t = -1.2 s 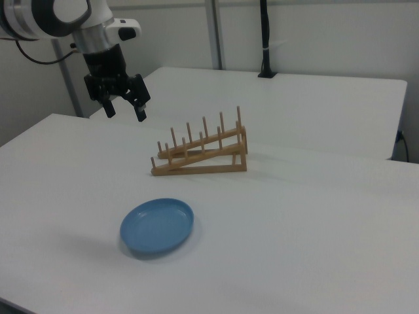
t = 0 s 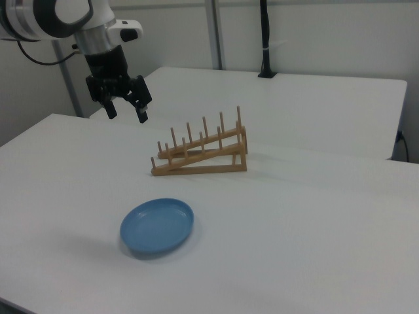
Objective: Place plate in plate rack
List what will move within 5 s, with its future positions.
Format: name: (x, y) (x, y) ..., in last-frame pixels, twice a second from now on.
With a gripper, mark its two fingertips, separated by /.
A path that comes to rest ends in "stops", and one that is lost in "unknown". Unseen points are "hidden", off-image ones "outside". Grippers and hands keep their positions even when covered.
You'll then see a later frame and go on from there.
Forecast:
blue plate: (157, 226) (157, 226) (157, 226) (157, 226) (157, 226) (157, 226) (156, 226) (156, 225) (163, 199) (171, 173) (182, 145)
gripper: (143, 121)/(116, 117) (157, 146)/(121, 147) (194, 200)/(155, 198) (202, 234)/(169, 223) (200, 256)/(176, 237) (188, 251)/(168, 233) (182, 252)/(171, 243) (179, 244)/(176, 241) (184, 226)/(183, 225) (188, 214)/(186, 213) (206, 140)/(204, 139)

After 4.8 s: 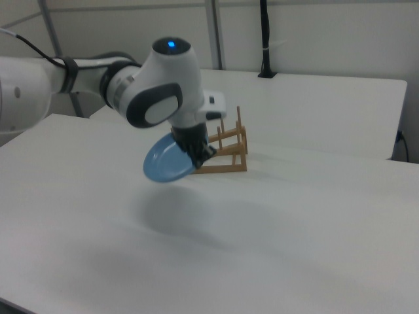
blue plate: (175, 155) (195, 126) (214, 97) (229, 81) (234, 91) (233, 102) (232, 114) stops
gripper: (198, 166)/(197, 165) (221, 92)/(220, 91) (230, 83)/(228, 83) (237, 86)/(236, 86) (238, 97)/(237, 96) (233, 101)/(232, 100) (235, 105)/(233, 104) (237, 104)/(224, 99) (228, 85)/(217, 71) (173, 91)/(170, 73) (124, 106)/(123, 88)

